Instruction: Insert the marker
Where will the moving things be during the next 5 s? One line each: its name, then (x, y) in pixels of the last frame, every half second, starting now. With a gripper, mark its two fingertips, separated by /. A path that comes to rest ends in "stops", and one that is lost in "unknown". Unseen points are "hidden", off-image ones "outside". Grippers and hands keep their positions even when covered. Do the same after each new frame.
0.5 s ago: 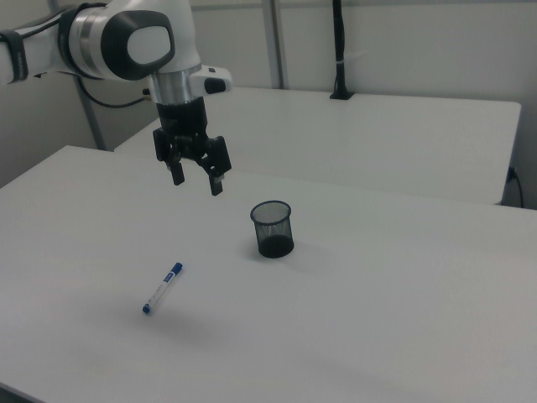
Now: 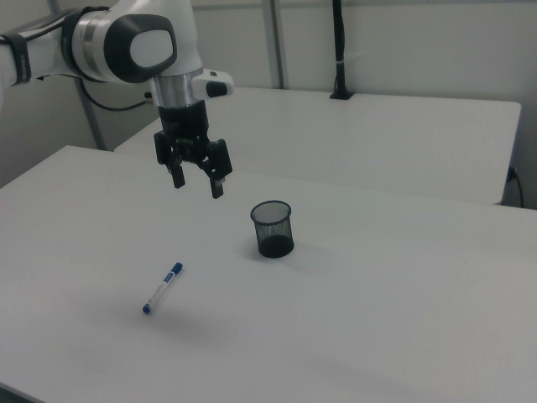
blue and white marker: (163, 288) (163, 288) (163, 288) (163, 288) (163, 288) (163, 288) (161, 287) (158, 287) (170, 254) (195, 223) (223, 202)
gripper: (218, 197)/(183, 188) (212, 207)/(176, 199) (196, 233)/(161, 227) (195, 255)/(164, 250) (181, 272)/(155, 268) (178, 279)/(157, 276) (172, 279)/(161, 277) (170, 279)/(164, 278) (177, 255)/(171, 254) (215, 188)/(208, 186) (245, 147)/(239, 145)

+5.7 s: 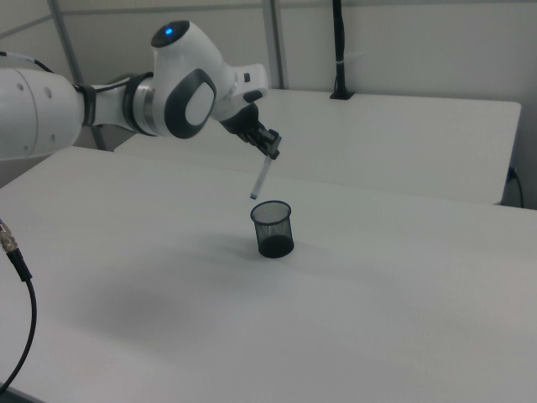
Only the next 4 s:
blue and white marker: (263, 172) (269, 190) (275, 208) (273, 216) (271, 224) stops
gripper: (276, 156)/(270, 154) (286, 170)/(280, 167) (285, 190)/(279, 188) (282, 204)/(276, 202) (286, 205)/(270, 199) (280, 198)/(261, 189) (221, 190)/(199, 179) (189, 182)/(160, 171) (189, 183)/(158, 173)

